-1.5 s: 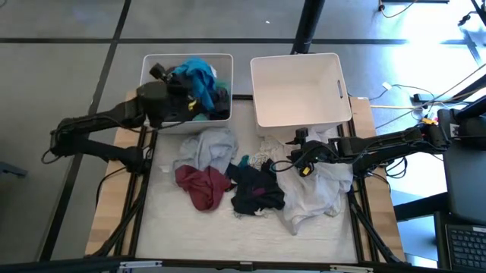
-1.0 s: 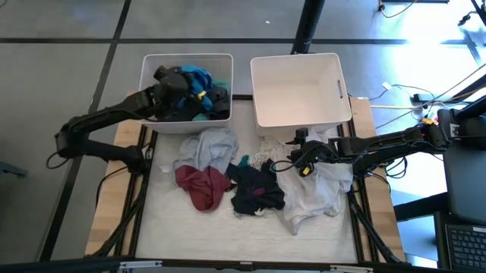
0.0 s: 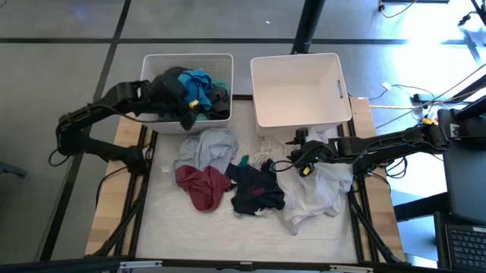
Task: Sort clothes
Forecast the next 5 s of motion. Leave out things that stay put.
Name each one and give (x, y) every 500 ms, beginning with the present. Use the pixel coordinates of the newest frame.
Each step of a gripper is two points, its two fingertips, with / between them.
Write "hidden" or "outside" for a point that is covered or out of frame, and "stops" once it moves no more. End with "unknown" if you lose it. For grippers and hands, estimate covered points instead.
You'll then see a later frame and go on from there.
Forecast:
light blue shirt: (207, 152) (207, 152) (207, 152) (207, 152) (210, 154) (222, 155) (231, 149) (221, 108) (181, 71) (172, 67) (188, 84)
maroon garment: (203, 186) (203, 186) (204, 186) (206, 185) (207, 188) (208, 199) (209, 218) stops
robot's left gripper: (189, 104)/(196, 112) (204, 142)/(209, 151) (198, 151)/(205, 159) (211, 152)/(217, 158) (219, 162)/(220, 163) (230, 160)/(231, 161) (228, 132)/(228, 133) (205, 75)/(206, 77) (130, 7)/(133, 8) outside (186, 51)/(187, 52)

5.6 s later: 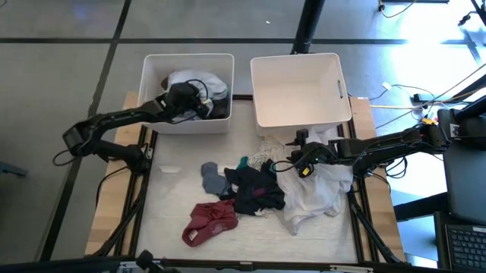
gray-blue sock: (214, 179) (214, 179) (214, 179) (214, 179) (214, 179) (214, 179) hidden hidden hidden hidden (192, 97)
robot's left gripper: (199, 96)/(199, 97) (197, 104)/(199, 105) (192, 94)/(198, 97) (202, 100)/(205, 106) (212, 156)/(211, 163) (216, 176)/(217, 183) (212, 176)/(213, 183) (213, 178)/(213, 179) (214, 159)/(214, 159) (201, 116)/(201, 116) (182, 76)/(182, 76)

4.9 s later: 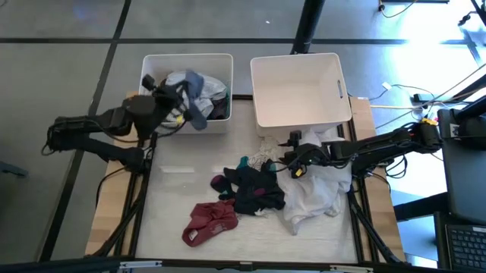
maroon garment: (210, 221) (210, 221) (210, 221) (210, 221) (210, 221) (210, 221) (210, 220) (216, 202) (221, 160) (209, 120) (192, 83)
gray-blue sock: (194, 99) (186, 93) (186, 101) stops
robot's left gripper: (185, 81)/(186, 81) (179, 77)/(181, 79) (192, 109)/(197, 116) (214, 158)/(215, 167) (216, 189)/(217, 198) (216, 205)/(217, 213) (216, 205)/(216, 206) (216, 188)/(217, 189) (214, 154)/(214, 155) (184, 82)/(185, 83) (179, 78)/(181, 79)

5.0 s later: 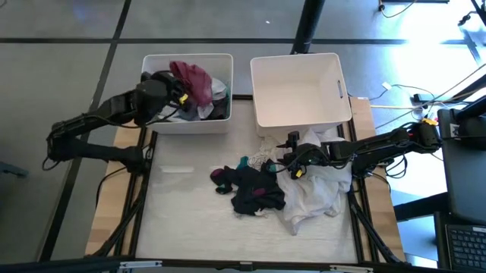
maroon garment: (192, 83) (188, 105) stops
dark sock with maroon heel: (265, 179) (265, 179) (265, 179) (265, 179) (265, 179) (259, 165) (251, 147) (230, 120) (213, 89) (217, 100) (218, 104)
robot's left gripper: (179, 78)/(181, 79) (176, 113)/(182, 118) (209, 140)/(211, 148) (217, 158)/(218, 166) (224, 166)/(226, 174) (222, 167)/(224, 175) (222, 167)/(224, 175) (218, 174)/(220, 181) (213, 181)/(215, 188) stops
robot's right gripper: (278, 159)/(276, 147) (278, 159)/(276, 147) (278, 159)/(276, 147) (276, 161)/(273, 148) (266, 181)/(259, 169) (272, 173)/(267, 164) (261, 163)/(260, 161) (234, 114)/(233, 113) (219, 80)/(219, 79) (221, 94)/(221, 86) (231, 164)/(224, 152)

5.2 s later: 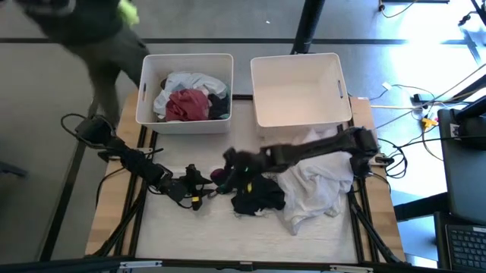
dark sock with maroon and teal patches: (222, 180) (221, 180) (220, 158) (219, 130) (217, 102) (218, 104) stops
dark navy garment: (255, 190) (255, 190) (255, 190) (255, 190) (255, 190) (255, 190) (255, 190) (255, 190) (255, 189) (252, 188) (243, 179)
robot's right gripper: (230, 183)/(223, 172) (229, 193)/(224, 184) (224, 184)/(224, 183) (219, 158)/(219, 157) (216, 101)/(215, 100) (222, 89)/(222, 85) (237, 130)/(231, 117) (257, 187)/(246, 178) (264, 196)/(256, 186) (257, 183)/(257, 183) (246, 177)/(246, 177)

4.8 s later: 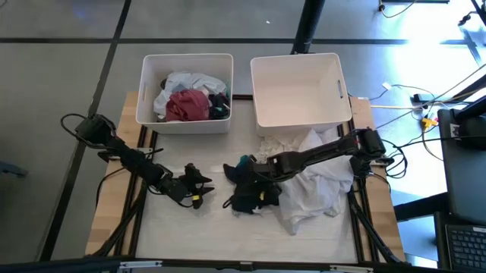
dark navy garment: (250, 187) (232, 168) (213, 114) (209, 82) (210, 75) (211, 79) stops
teal sock: (241, 170) hidden (241, 170) (241, 170) (241, 170) (241, 170) (240, 170) (240, 171) (237, 168) (223, 156) (207, 109)
robot's right gripper: (252, 181)/(252, 181) (233, 159)/(233, 159) (215, 101)/(215, 101) (214, 54)/(214, 54) (211, 70)/(212, 67) (234, 114)/(228, 99) (245, 179)/(234, 169) (245, 173)/(239, 166) (241, 166)/(241, 165) (226, 152)/(226, 152) (212, 103)/(212, 103)

